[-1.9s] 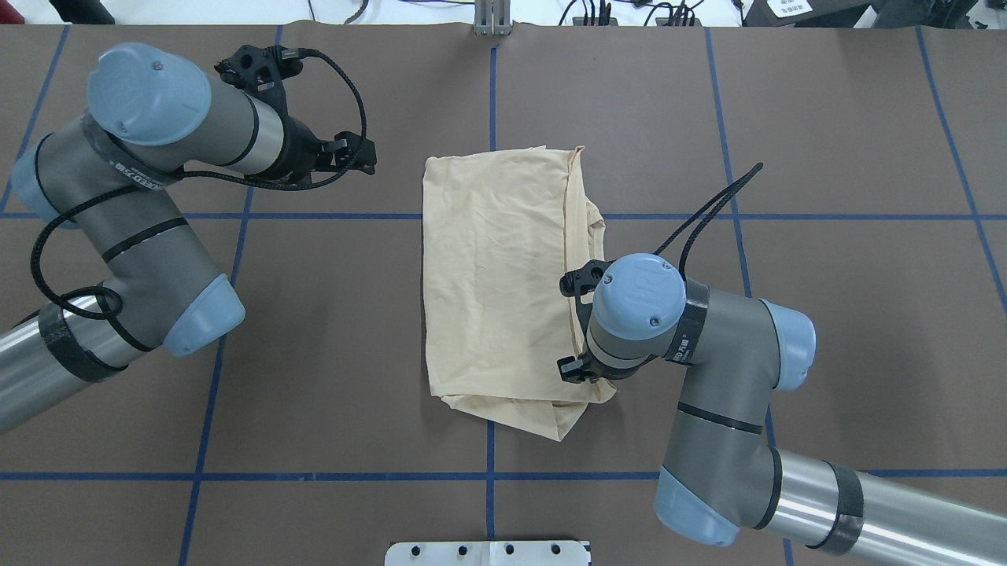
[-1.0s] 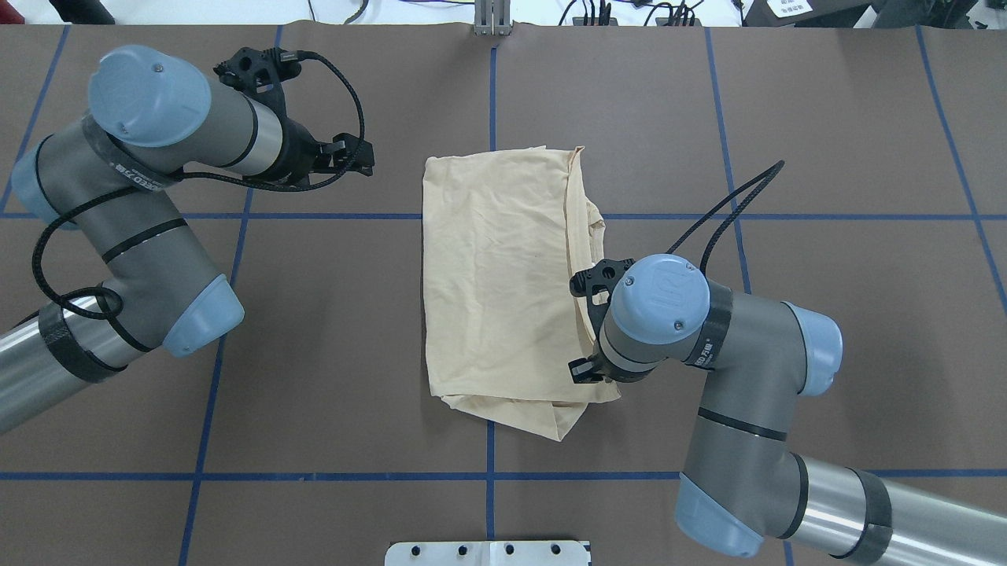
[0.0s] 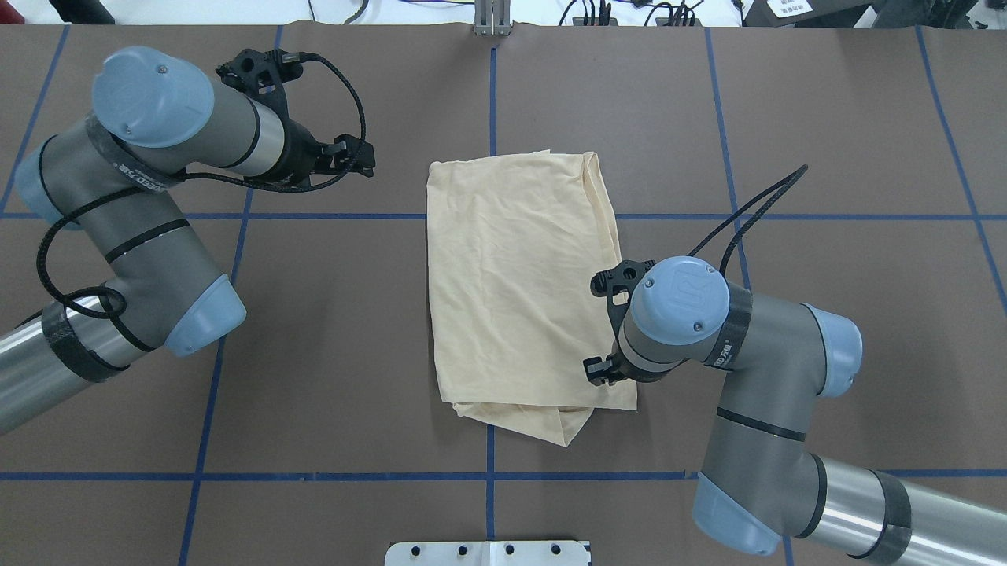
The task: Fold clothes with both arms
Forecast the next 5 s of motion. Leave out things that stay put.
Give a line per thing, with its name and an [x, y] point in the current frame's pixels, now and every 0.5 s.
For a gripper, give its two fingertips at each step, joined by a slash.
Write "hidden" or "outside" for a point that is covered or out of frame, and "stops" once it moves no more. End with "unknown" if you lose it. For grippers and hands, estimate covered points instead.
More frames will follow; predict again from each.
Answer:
robot's left gripper: [311, 182]/[368, 170] [311, 182]/[368, 171] [343, 215]/[396, 196] [400, 307]/[449, 279] [419, 368]/[467, 343] [425, 387]/[469, 366] [432, 391]/[476, 370] [439, 400]/[484, 380] [445, 404]/[483, 387] [461, 398]/[464, 397] [463, 394]/[465, 393]
robot's right gripper: [613, 379]/[641, 372] [582, 325]/[642, 314] [545, 293]/[607, 292] [517, 279]/[578, 291] [517, 277]/[577, 291] [517, 277]/[578, 291] [518, 275]/[579, 290] [523, 269]/[583, 284] [528, 268]/[588, 283] [532, 268]/[591, 283] [520, 295]/[579, 318]

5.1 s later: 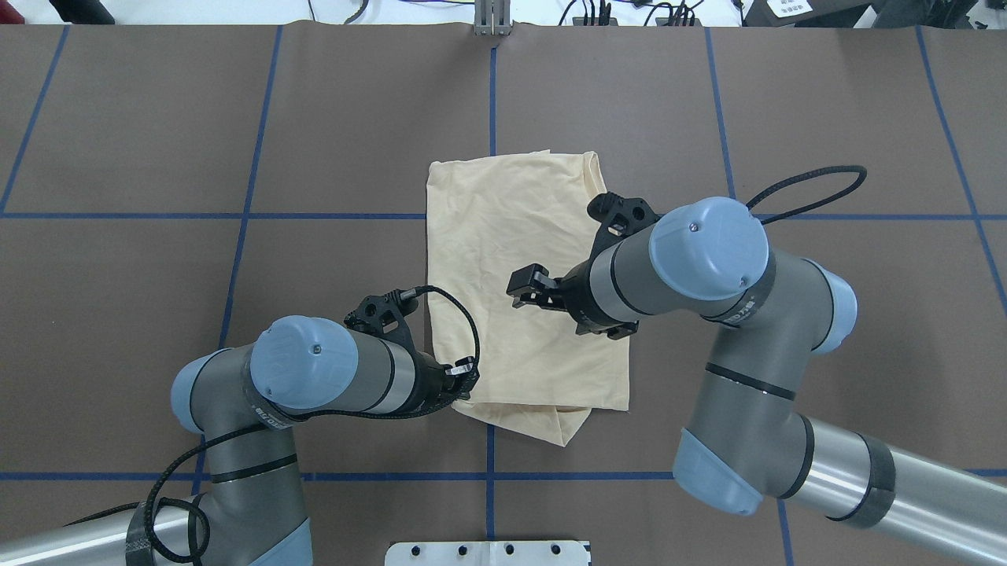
robot's right gripper: [519, 301]/[577, 325] [539, 342]/[591, 375] [561, 369]/[612, 404] [562, 386]/[615, 420] [549, 385]/[601, 419] [554, 384]/[605, 417] [555, 379]/[603, 410] [563, 384]/[594, 404] [568, 389]/[585, 399] [572, 392]/[576, 394] [570, 395]/[574, 397]

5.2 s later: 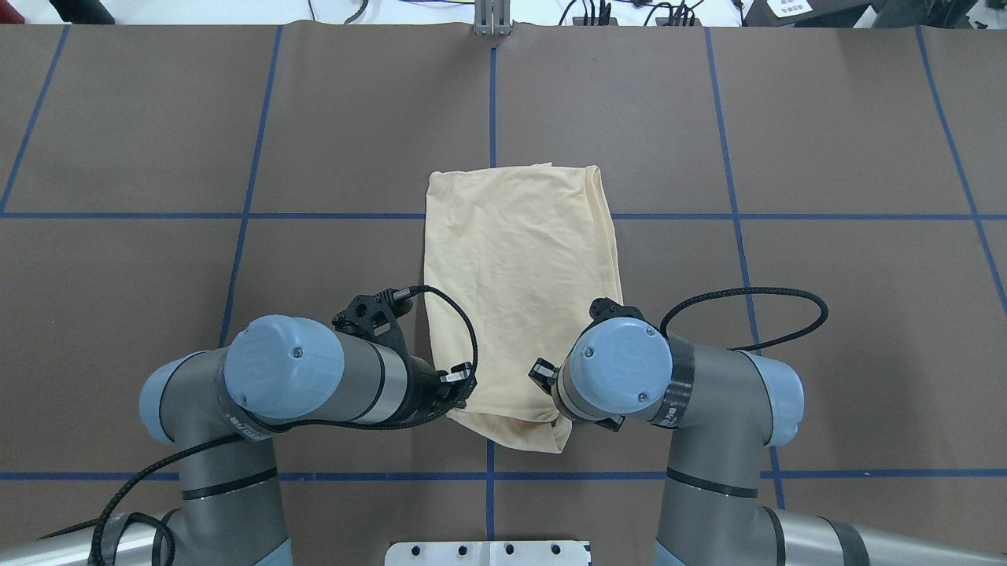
cream cloth garment: [521, 303] [515, 335] [512, 340] [511, 308] [510, 284] [509, 277] stops
robot's left gripper: [459, 401]/[462, 399] [463, 454]/[466, 453] [457, 434]/[460, 433] [448, 349]/[451, 348] [449, 257]/[452, 255] [438, 246]/[440, 245] [446, 241]/[448, 240] [441, 238]/[445, 236] [406, 228]/[443, 210] [331, 216]/[380, 193] [241, 202]/[295, 185]
robot's right gripper: [566, 401]/[569, 403] [549, 447]/[553, 449] [544, 439]/[548, 441] [542, 354]/[546, 356] [534, 290]/[538, 292] [537, 245]/[540, 247] [540, 232]/[543, 234] [540, 230]/[544, 233] [532, 197]/[565, 226] [497, 201]/[550, 232] [467, 281]/[527, 290]

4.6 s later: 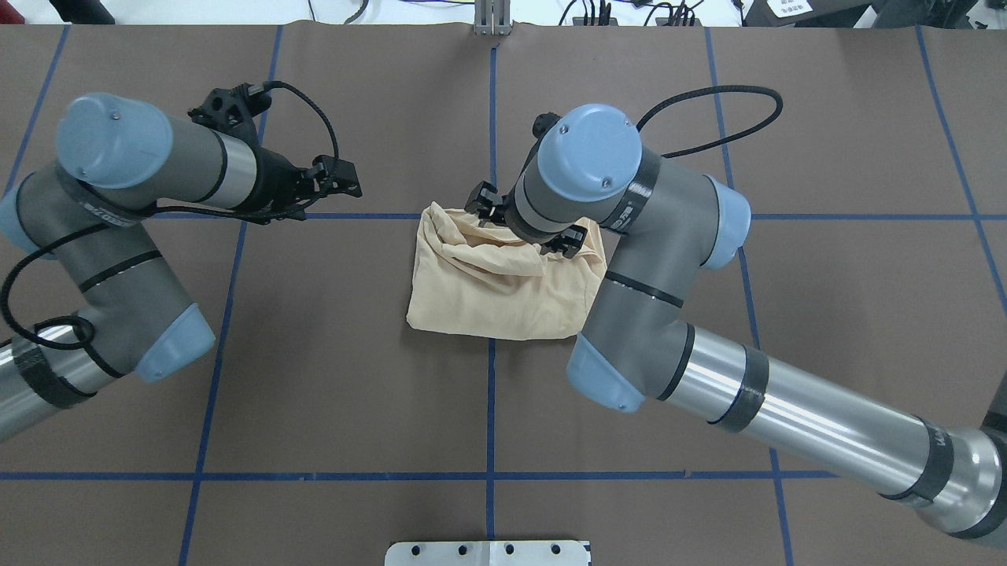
robot's left gripper: [305, 212]/[357, 191] [221, 201]/[276, 186] [207, 202]/[263, 188] stops
robot's right gripper: [485, 223]/[541, 248] [468, 291]/[527, 295] [464, 292]/[521, 287] [461, 244]/[517, 242] [471, 186]/[526, 188] [459, 181]/[516, 183] [457, 222]/[514, 222] [467, 248]/[524, 247] [481, 246]/[537, 245] [484, 223]/[538, 223] [488, 203]/[542, 204]

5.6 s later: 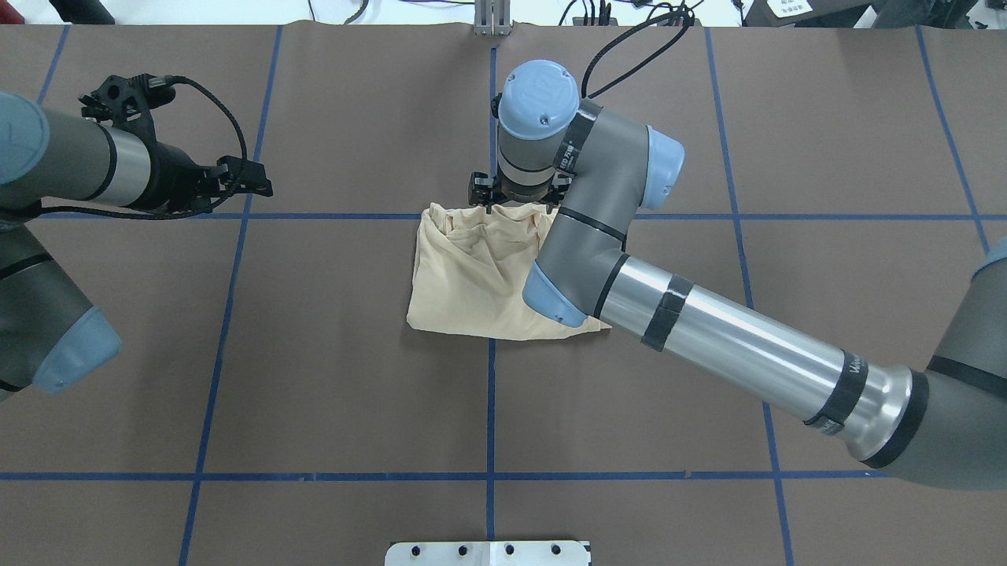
robot's left gripper: [213, 204]/[269, 190] [215, 205]/[270, 190] [216, 206]/[271, 190] [216, 205]/[271, 190] [208, 203]/[263, 188] [124, 177]/[184, 167] outside/[41, 126] outside outside outside outside
robot's right gripper: [494, 214]/[549, 214] [509, 225]/[564, 224] [530, 210]/[584, 207] [543, 196]/[597, 193] [565, 155]/[621, 156] [658, 133]/[718, 136] [772, 131]/[832, 132] [864, 156]/[923, 153] [882, 185]/[942, 177] [907, 188]/[968, 183] [955, 186]/outside

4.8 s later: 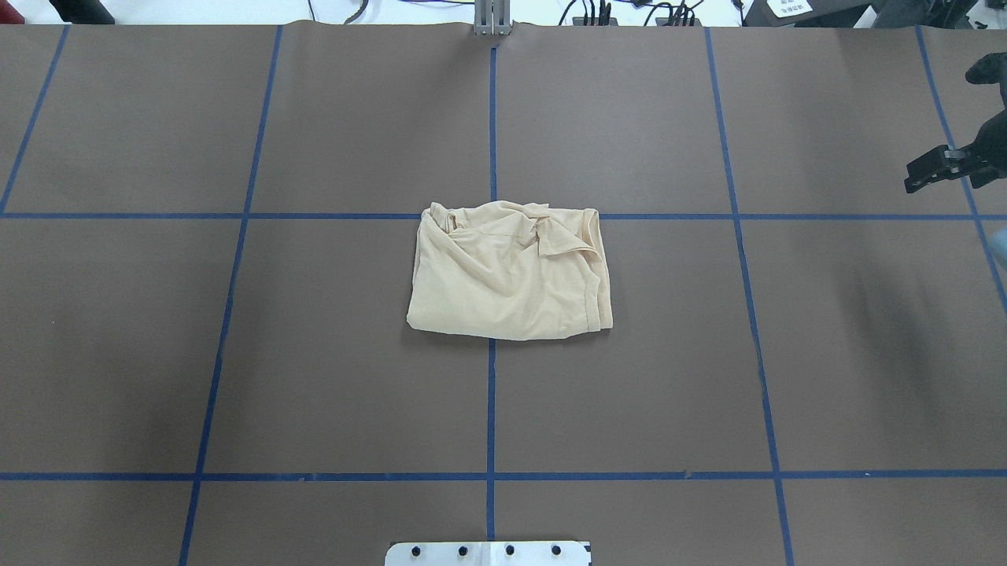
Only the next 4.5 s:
robot's right gripper: [928, 185]/[990, 182] [1005, 205]/outside outside outside outside outside outside outside outside outside

